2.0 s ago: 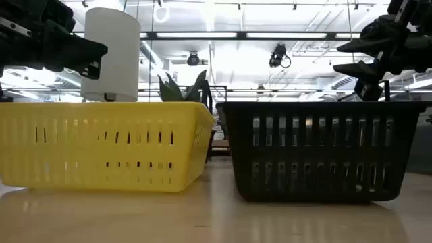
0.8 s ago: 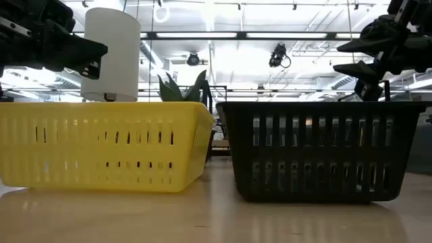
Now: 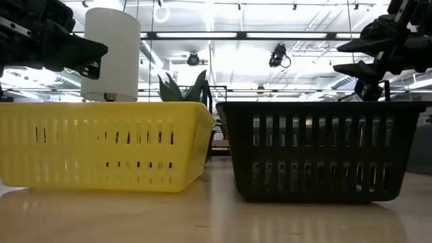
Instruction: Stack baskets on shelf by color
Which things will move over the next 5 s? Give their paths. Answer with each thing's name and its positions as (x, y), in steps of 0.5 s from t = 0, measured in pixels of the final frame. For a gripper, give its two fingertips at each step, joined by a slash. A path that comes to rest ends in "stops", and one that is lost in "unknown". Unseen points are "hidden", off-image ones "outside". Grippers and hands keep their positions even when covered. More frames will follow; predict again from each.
translucent gray basket: (297, 143) (297, 143) (297, 143) (297, 143) (297, 143) (297, 143) (297, 143) (297, 143) (296, 143) (293, 132) (300, 88)
robot's right gripper: (337, 50)/(332, 67) (337, 50)/(332, 67) (331, 41)/(327, 57) outside (329, 20)/(322, 33) (302, 40)/(294, 51) (273, 59)/(260, 71) (247, 102)/(241, 106) (239, 134)/(237, 134) (240, 135)/(240, 135) (271, 90)/(271, 91)

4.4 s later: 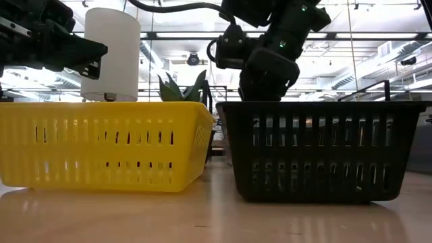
translucent gray basket: (292, 140) (298, 97) (305, 53) (330, 47) (367, 67) (404, 87) (415, 114) (415, 140) stops
robot's right gripper: (237, 134)/(237, 134) (266, 107)/(266, 107) outside outside outside outside outside outside outside outside outside

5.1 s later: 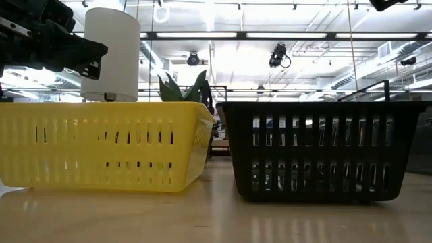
robot's left gripper: (106, 50)/(104, 49) (106, 50)/(104, 49) (106, 50)/(104, 49) (111, 4)/(109, 0) outside outside outside (62, 41)/(63, 23) (2, 36)/(2, 20) outside (25, 77)/outside
robot's right gripper: outside outside/(360, 6) outside outside outside outside outside outside/(254, 7) outside/(261, 13) stops

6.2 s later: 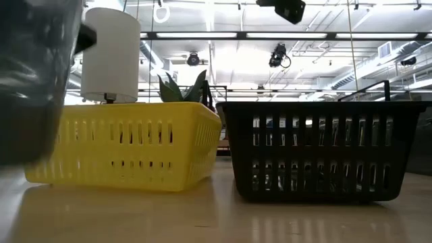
translucent gray basket: (24, 78) (101, 9) (173, 1) (174, 1) (170, 0) (180, 1) (190, 1) (201, 2) (261, 17) (334, 35) (393, 57)
robot's left gripper: outside outside (148, 6)/(148, 5) outside outside (180, 16)/(177, 2) (201, 13)/outside (204, 11)/outside (202, 16)/outside (199, 13)/outside (199, 15)/outside

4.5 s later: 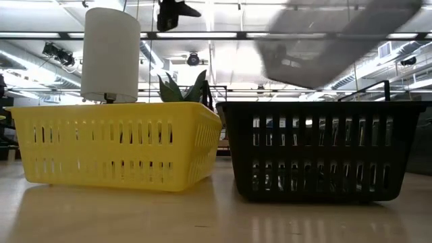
translucent gray basket: (334, 35) (393, 57) (408, 81) (408, 82) (408, 83) (408, 84) (408, 84) (408, 84) (408, 84) (408, 89) (407, 95)

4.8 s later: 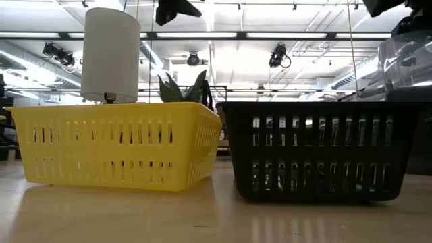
translucent gray basket: (407, 91) (407, 100) (408, 113) (408, 113) (408, 113) (408, 113) (408, 113) (408, 115) (405, 119) stops
robot's left gripper: (201, 15)/outside (198, 14)/outside (207, 40)/(209, 33) (212, 37)/(216, 31) (203, 39)/(204, 29) (198, 2)/outside outside (197, 9)/outside (201, 9)/outside stops
robot's right gripper: outside outside (431, 65)/(423, 77) outside outside/(431, 75) outside/(424, 81) outside/(422, 84) outside/(426, 130) (430, 132)/(412, 135) stops

